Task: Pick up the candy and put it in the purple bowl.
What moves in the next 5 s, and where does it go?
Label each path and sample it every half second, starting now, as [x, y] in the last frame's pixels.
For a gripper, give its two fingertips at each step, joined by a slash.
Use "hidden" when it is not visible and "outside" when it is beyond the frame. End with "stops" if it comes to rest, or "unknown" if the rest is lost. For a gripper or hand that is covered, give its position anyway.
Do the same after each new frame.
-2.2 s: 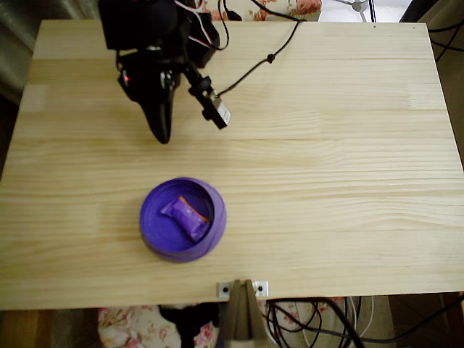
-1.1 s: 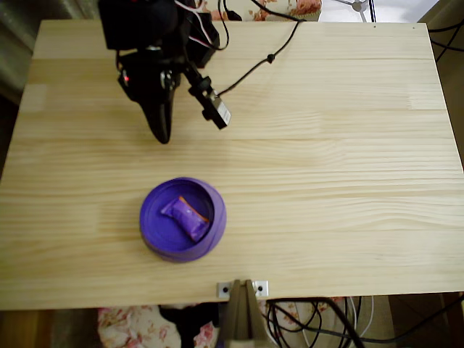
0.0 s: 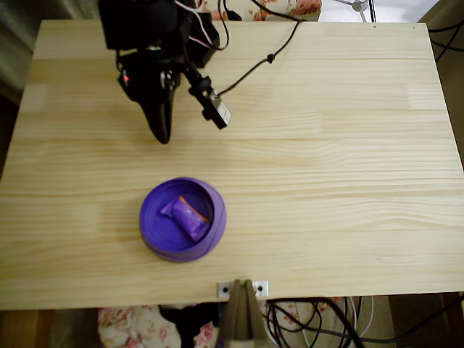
gripper: [167, 143]/[167, 143] [167, 143]/[167, 143] [167, 143]/[167, 143] [167, 143]/[167, 143] [167, 143]/[167, 143] [167, 143]/[167, 143] [167, 143]/[167, 143] [179, 124]/[179, 124] [207, 84]/[207, 85] [232, 83]/[223, 102] [230, 90]/[219, 117]

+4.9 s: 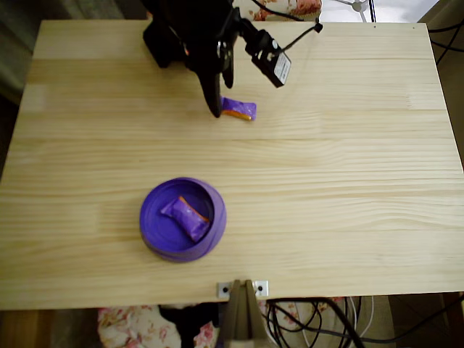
purple and orange wrapped candy: [237, 109] [237, 109] [237, 109] [237, 109] [239, 107] [242, 106] [245, 117] [247, 121] [247, 122] [247, 122] hidden
gripper: [230, 89]/[219, 114] [234, 86]/[226, 114] [237, 85]/[231, 113] [234, 91]/[227, 119] [232, 96]/[228, 114] [233, 102]/[231, 111] [233, 106]/[231, 114] [227, 130]/[227, 130] [226, 97]/[226, 97] [219, 79]/[219, 79] [232, 87]/[232, 87]

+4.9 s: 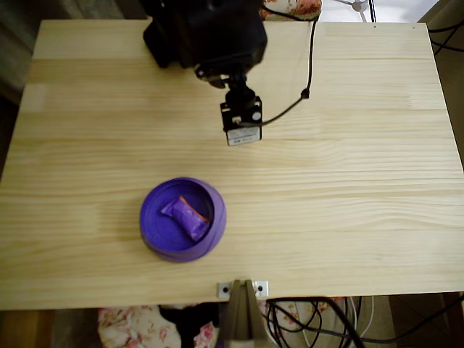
purple and orange wrapped candy: hidden [247, 122] [247, 122] [247, 122] [247, 122] [245, 122] [239, 127] [226, 157] [219, 162] stops
gripper: [226, 86]/[226, 86] [261, 110]/[243, 111] [252, 113]/[230, 116] [259, 119]/[229, 122] [257, 120]/[231, 123] [243, 117]/[242, 117] [237, 114]/[236, 114] [236, 123]/[236, 123] [235, 127]/[217, 130] [232, 143]/[203, 145] [220, 135]/[220, 136]

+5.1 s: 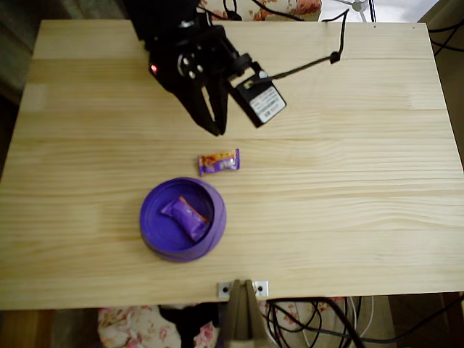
purple and orange wrapped candy: [219, 162] [219, 162] [219, 162] [219, 163] [220, 163] [220, 162] [214, 160] [192, 190] [173, 210] [174, 228] [174, 228]
gripper: [221, 135]/[221, 135] [219, 137]/[219, 137] [225, 142]/[225, 142] [220, 151]/[220, 161] [221, 157]/[223, 174] [224, 163]/[224, 170] [222, 153]/[223, 160] [197, 194]/[195, 201] [177, 206]/[172, 218] [176, 202]/[175, 204] [155, 154]/[155, 154]

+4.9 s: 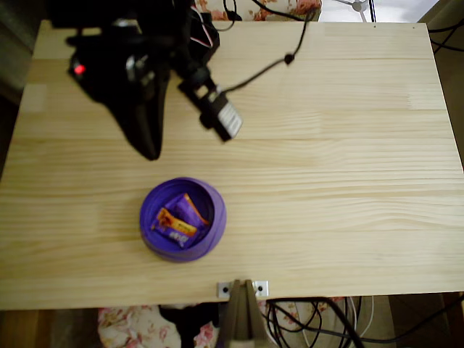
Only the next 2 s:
gripper: [155, 162]/[155, 162] [173, 142]/[173, 142] [180, 145]/[180, 145] stops

